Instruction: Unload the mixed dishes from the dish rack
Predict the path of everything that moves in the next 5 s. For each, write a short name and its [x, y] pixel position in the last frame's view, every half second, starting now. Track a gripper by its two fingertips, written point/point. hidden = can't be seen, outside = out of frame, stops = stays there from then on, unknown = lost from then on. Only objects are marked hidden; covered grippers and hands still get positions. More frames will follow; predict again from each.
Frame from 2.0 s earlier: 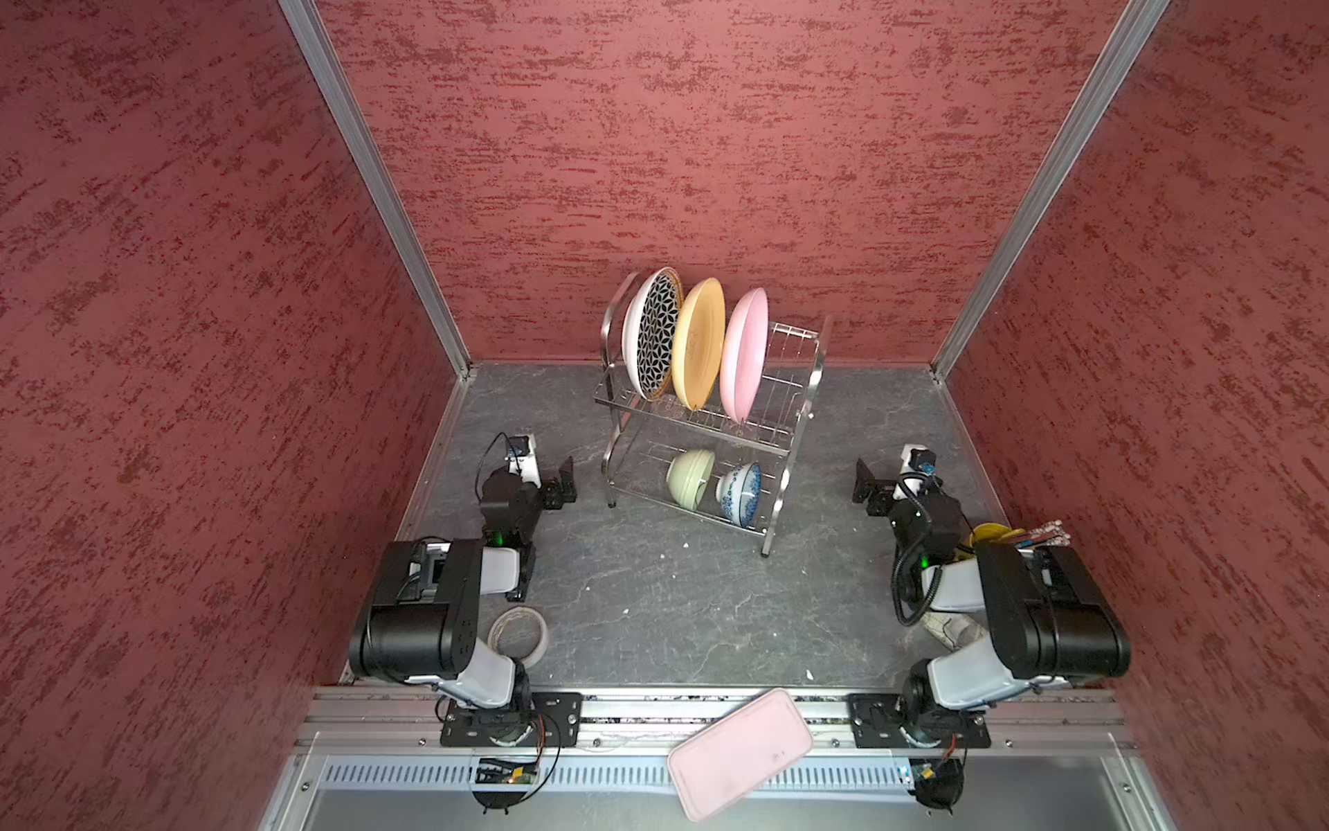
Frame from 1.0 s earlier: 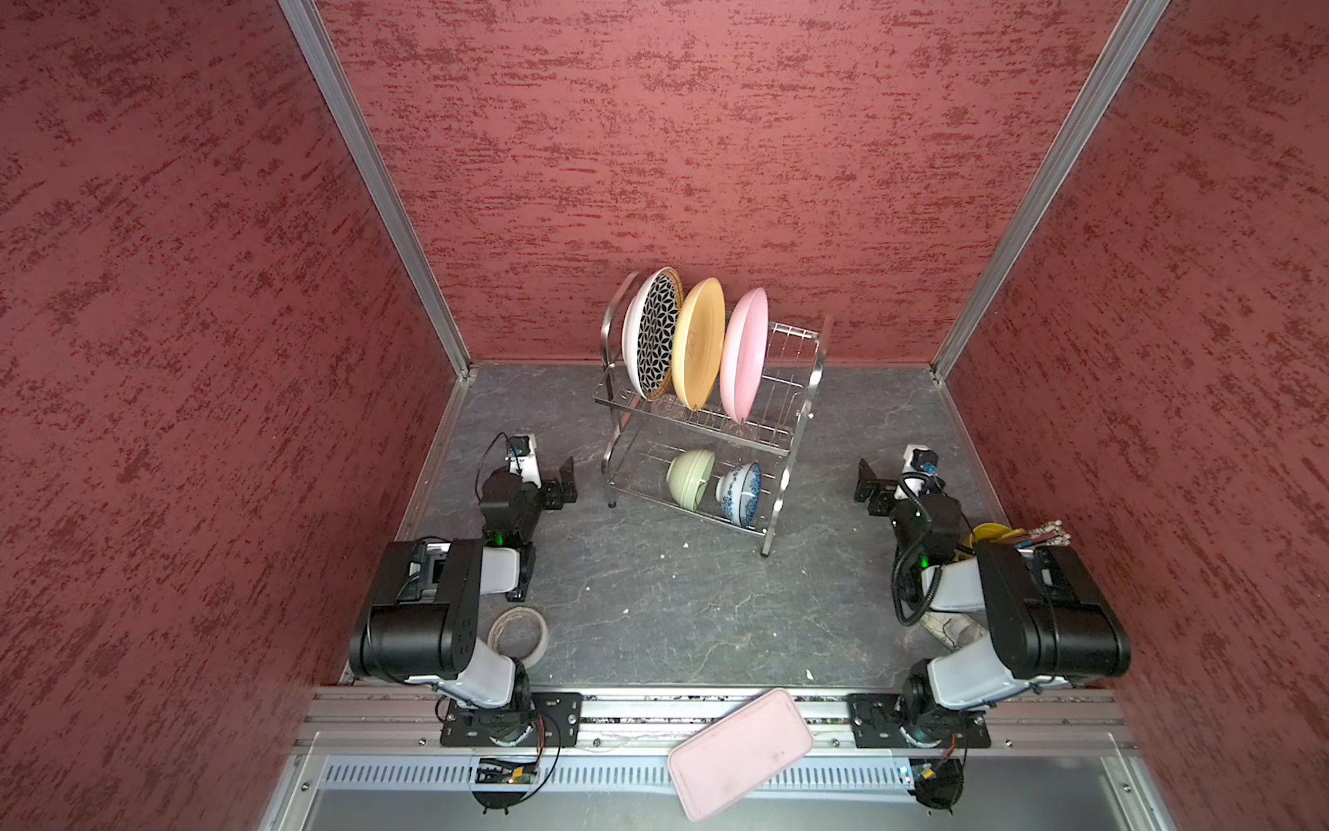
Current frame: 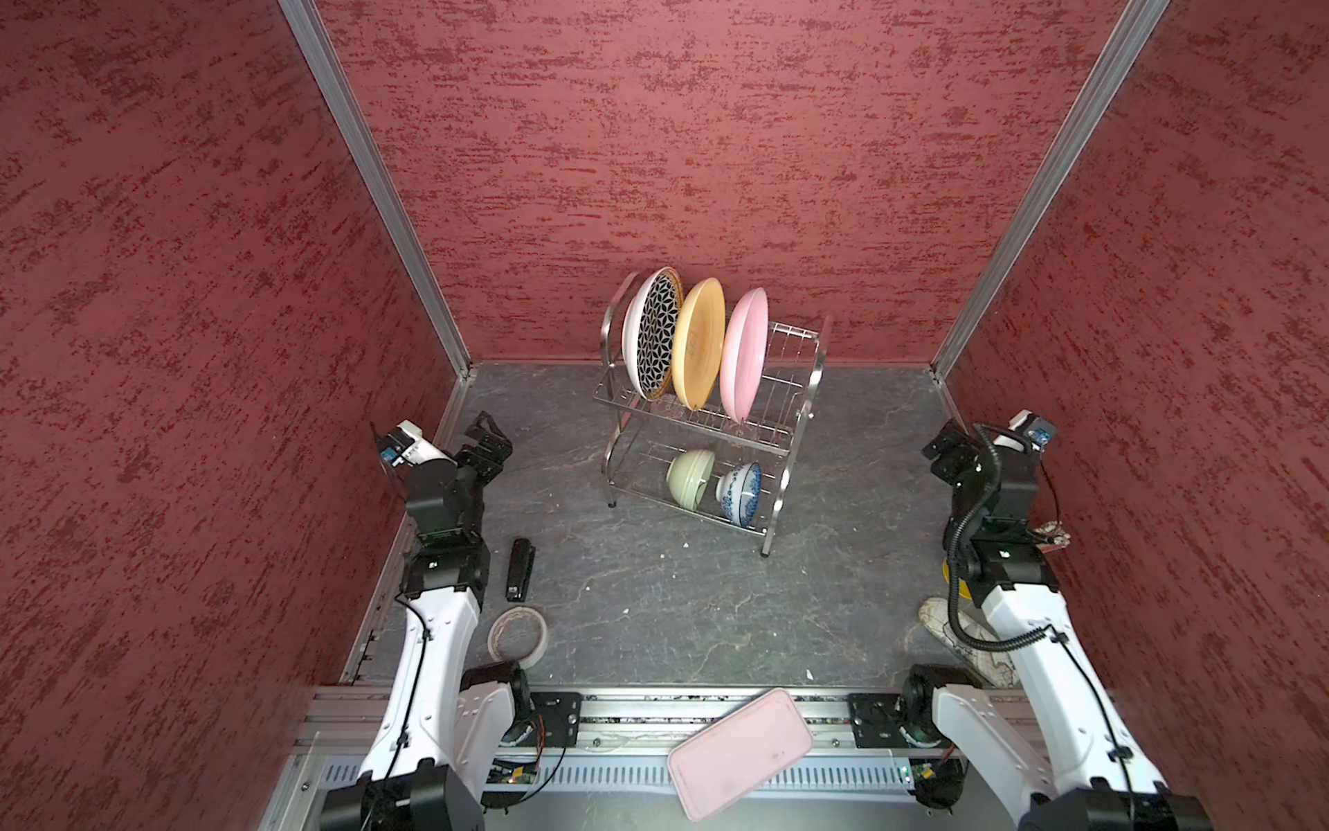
chrome wire dish rack: [714, 413] [714, 413] [714, 413] [714, 413] [714, 413] [716, 411] [718, 409] [723, 403] [727, 397] stops
pink plate: [743, 355] [743, 355] [743, 355] [743, 355] [743, 355] [745, 353] [748, 349] [756, 343] [760, 334] stops
pale green bowl: [689, 478] [689, 478] [689, 478] [689, 478] [689, 478] [694, 478] [696, 476] [702, 472] [710, 465] stops
blue and white bowl: [739, 492] [739, 492] [739, 492] [739, 492] [739, 492] [741, 490] [743, 486] [752, 480] [758, 470] [758, 465] [760, 458]
robot's left gripper: [450, 450]/[487, 415] [487, 413]/[517, 384] [559, 360]/[584, 344] [581, 345]/[606, 333] [596, 341]/[623, 333] [609, 338]/[635, 334] [613, 338]/[636, 336] [614, 335]/[636, 333] [620, 330]/[638, 329] [629, 326]/[645, 325] [633, 319]/[645, 318]
robot's right gripper: [949, 422]/[999, 454] [938, 400]/[955, 407] [854, 382]/[881, 385] [808, 379]/[832, 379] [802, 365]/[818, 365] [803, 361]/[814, 361] [804, 357]/[815, 357] [813, 345]/[823, 346] [818, 330]/[826, 331] [817, 323]/[825, 323] [819, 314]/[826, 315]

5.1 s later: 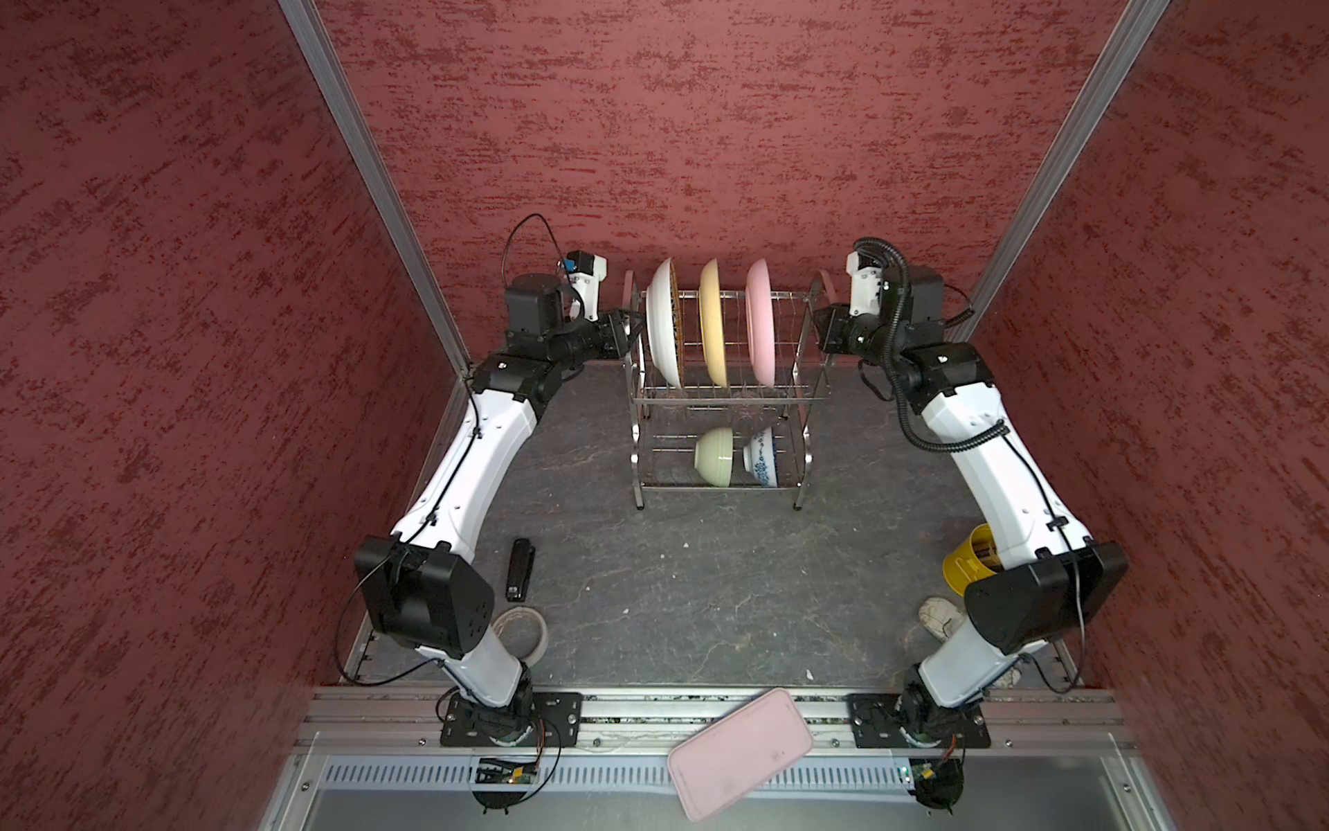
chrome wire dish rack: [727, 388] [727, 384] [729, 372] stops
pink plate: [760, 324] [762, 320] [762, 307] [762, 300] stops
yellow plate: [712, 324] [714, 320] [716, 305] [716, 300] stops
black and white patterned plate: [664, 322] [667, 318] [669, 305] [671, 300] stops
pale green bowl: [714, 457] [714, 453] [716, 438] [716, 433] stops
blue and white bowl: [760, 457] [760, 453] [762, 440] [762, 433] stops
robot's left gripper: [633, 318]/[644, 318] [639, 313]/[645, 313] [643, 301]/[649, 301] [647, 291]/[653, 290] [642, 291]/[659, 290] [632, 299]/[650, 298] [621, 301]/[641, 300] [652, 311]/[682, 317] [648, 327]/[682, 333] [600, 346]/[630, 342] [612, 347]/[642, 343]
robot's right gripper: [819, 314]/[826, 315] [820, 312]/[827, 312] [820, 298]/[827, 299] [820, 288]/[827, 288] [817, 285]/[835, 288] [815, 283]/[842, 288] [825, 278]/[854, 284] [836, 306]/[865, 311] [812, 310]/[831, 310] [767, 291]/[779, 290] [762, 293]/[782, 291]

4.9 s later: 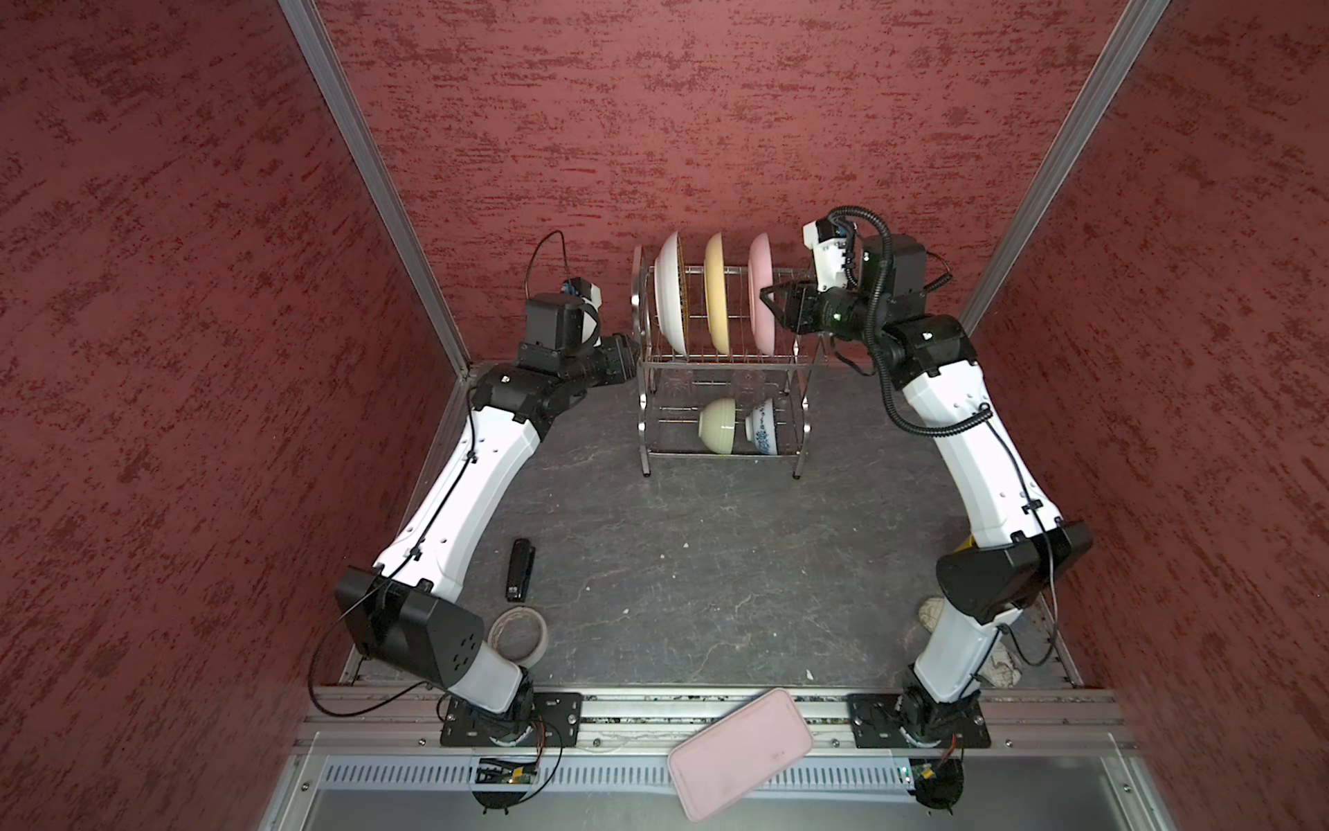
pink plate: [760, 295] [760, 295] [760, 295] [761, 295] [766, 291] [770, 281] [779, 266] [804, 297] [872, 361] [885, 423] [897, 484]
robot's left gripper: [610, 352]/[639, 348] [616, 328]/[648, 326] [617, 344]/[640, 341] [635, 345]/[645, 343] stops
robot's right gripper: [763, 293]/[782, 290] [769, 286]/[787, 283] [761, 285]/[776, 283] [760, 286]/[774, 284] [761, 288]/[768, 287] [766, 279]/[769, 279] [772, 266]/[775, 265] [793, 297]/[797, 297] [852, 361]/[857, 360] [864, 408]/[868, 408] [873, 447]/[877, 448]

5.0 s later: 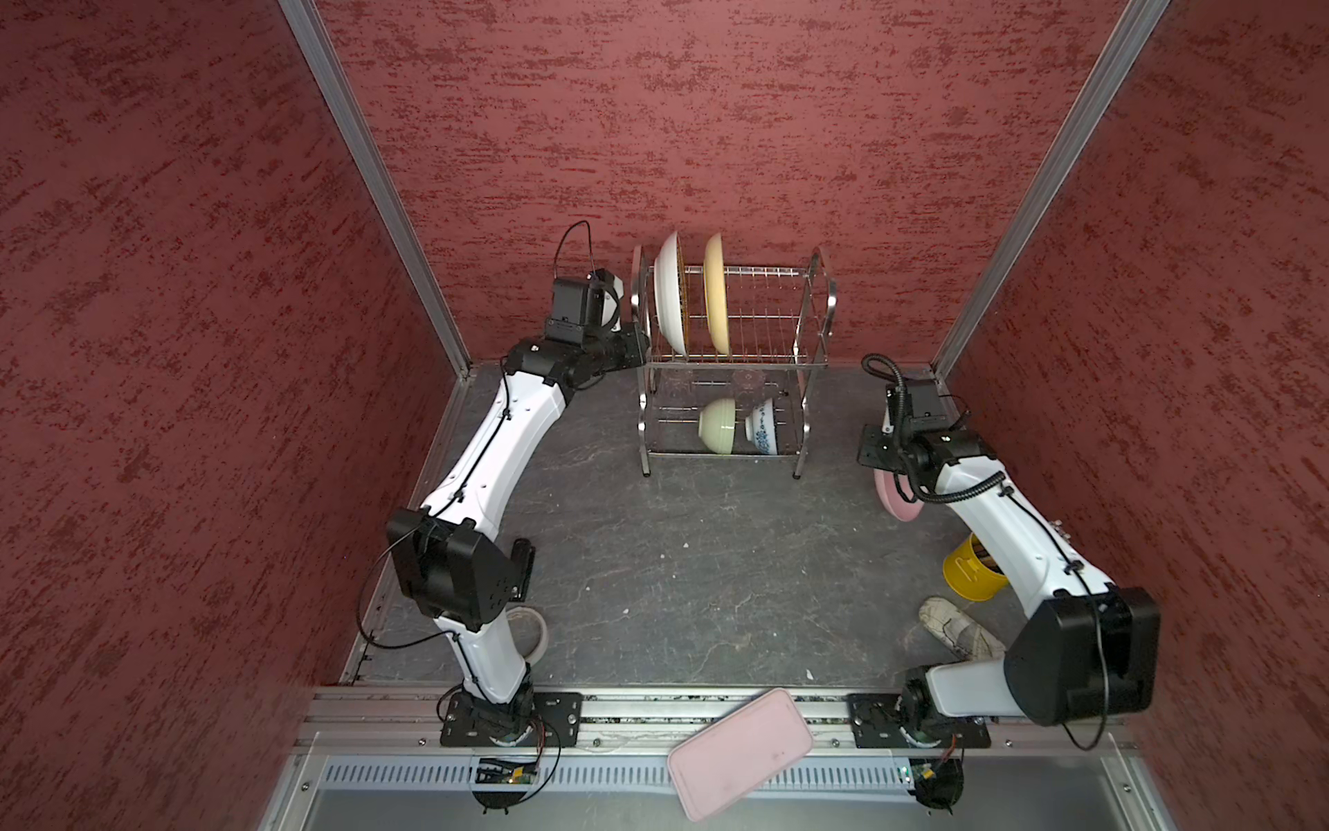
pink plate: [897, 484] [893, 484] [889, 476] [885, 470] [883, 466] [877, 457] [873, 455] [870, 450] stops
robot's right gripper: [873, 447]/[877, 448] [862, 450]/[866, 451] [854, 440]/[858, 440] [840, 439]/[842, 439] [835, 441]/[837, 441] [831, 432]/[833, 432] [822, 437]/[825, 438] [817, 441]/[825, 443] [821, 417]/[838, 423] [880, 395]/[902, 402] [901, 368]/[923, 375]

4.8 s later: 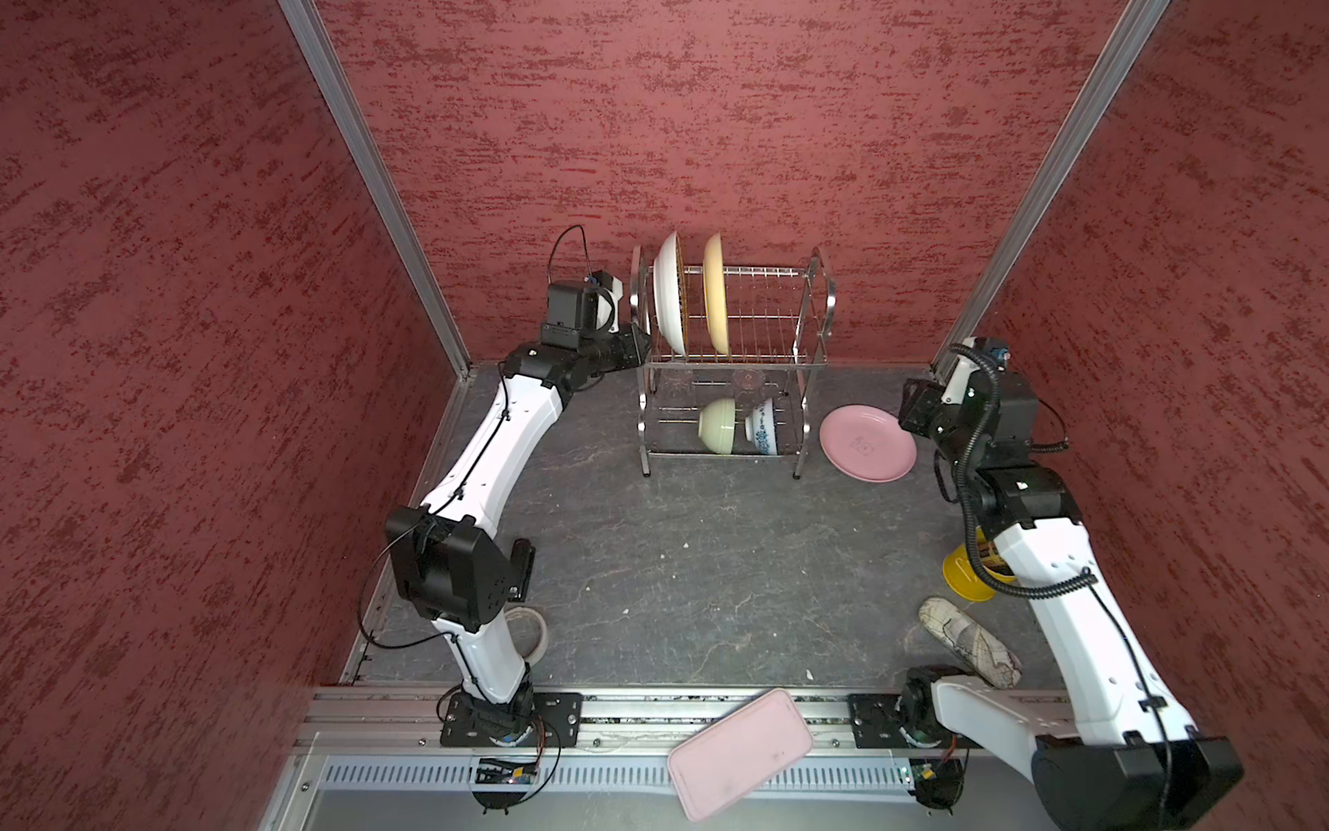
robot's right gripper: [906, 383]/[929, 391] [833, 354]/[855, 355] [741, 346]/[764, 342] [720, 303]/[739, 299] [728, 289]/[744, 287] [718, 288]/[731, 287] [718, 287]/[731, 285] [720, 280]/[737, 277] [711, 278]/[728, 276] [710, 284]/[718, 283] [706, 286]/[709, 286]

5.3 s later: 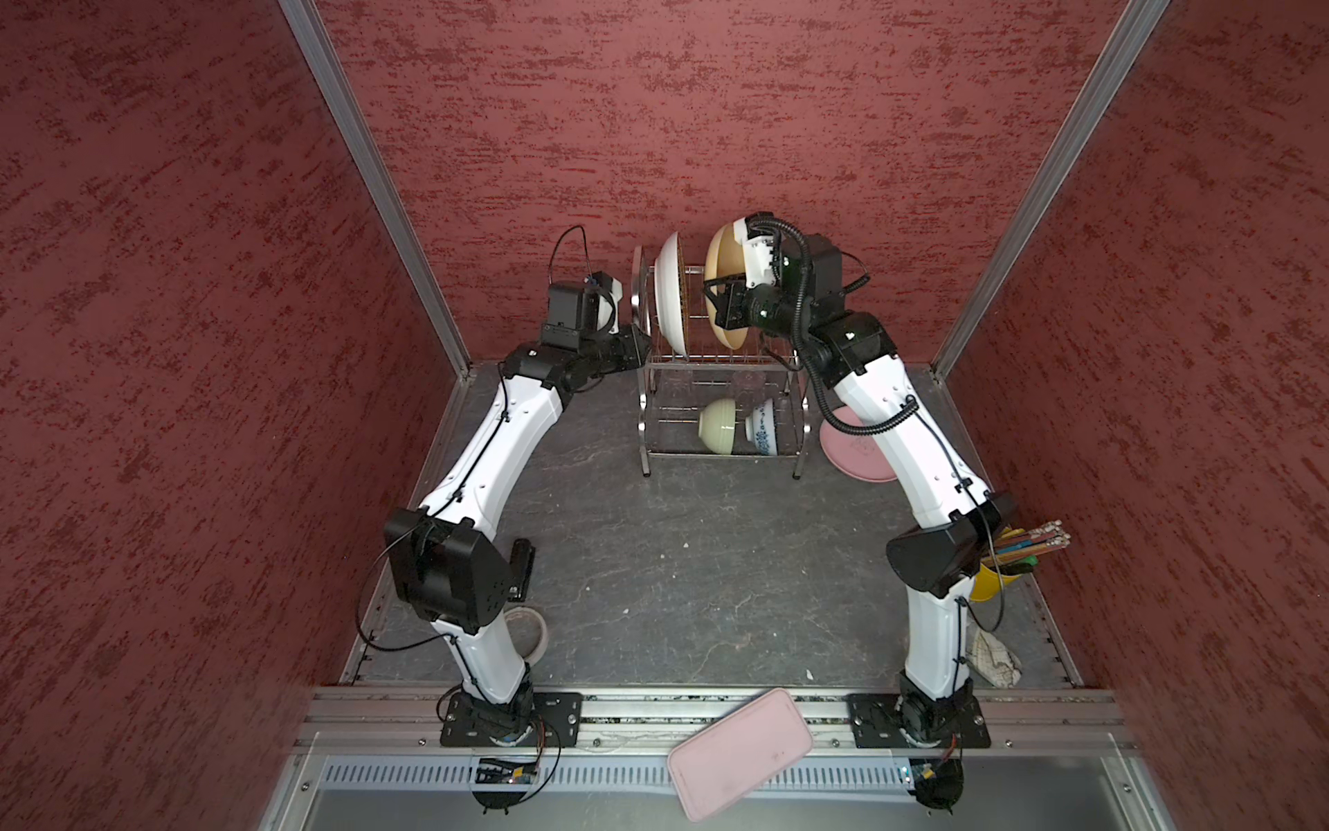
yellow plate: [729, 285] [734, 277] [775, 275] [835, 276] [884, 297] [897, 370] [885, 422] [877, 427] [878, 435] stops
robot's right gripper: [709, 284]/[711, 284] [714, 275]/[716, 275] [742, 257]/[744, 256] [800, 255]/[802, 255] [857, 284]/[859, 285] [880, 347]/[882, 348] [853, 395]/[855, 396] [847, 396]/[849, 397] [842, 406]/[844, 407] [826, 434]/[839, 438] [828, 418]/[846, 426]

